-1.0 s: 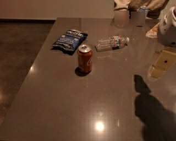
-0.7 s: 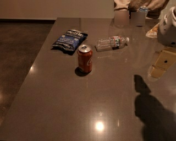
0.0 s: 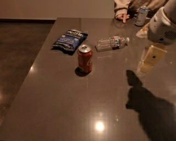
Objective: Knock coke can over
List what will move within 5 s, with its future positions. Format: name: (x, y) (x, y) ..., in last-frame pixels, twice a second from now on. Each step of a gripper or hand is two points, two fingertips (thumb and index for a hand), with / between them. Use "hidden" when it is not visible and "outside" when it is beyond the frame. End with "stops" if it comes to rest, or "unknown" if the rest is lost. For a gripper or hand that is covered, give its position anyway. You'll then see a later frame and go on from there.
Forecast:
red coke can: (85, 59) (85, 59) (85, 59) (85, 59) (85, 59) (85, 59) (85, 58) (89, 57) (100, 53) (110, 55) (115, 57)
robot gripper: (140, 74)/(137, 35) (122, 71)/(123, 35) (105, 68)/(110, 35) (90, 70)/(97, 37) (82, 70)/(91, 39) (79, 69)/(87, 41) (79, 63)/(85, 45) (82, 59)/(88, 45) (92, 55)/(97, 41) (102, 58)/(105, 44) (108, 61)/(110, 47)
human hand on the left: (129, 16)/(124, 22) (129, 16)/(124, 22) (129, 16)/(124, 22) (129, 16)/(125, 22) (129, 16)/(124, 22) (129, 16)/(124, 22) (129, 16)/(124, 22) (129, 16)/(124, 21) (127, 16)/(123, 19) (127, 16)/(122, 19) (127, 16)/(122, 19)

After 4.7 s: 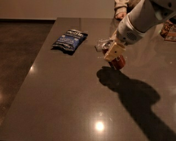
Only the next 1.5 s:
red coke can: (114, 55) (115, 57) (115, 59) (114, 61)
robot gripper: (106, 59)/(108, 45) (109, 62)/(110, 47) (109, 65)/(110, 50) (108, 68)/(110, 53)

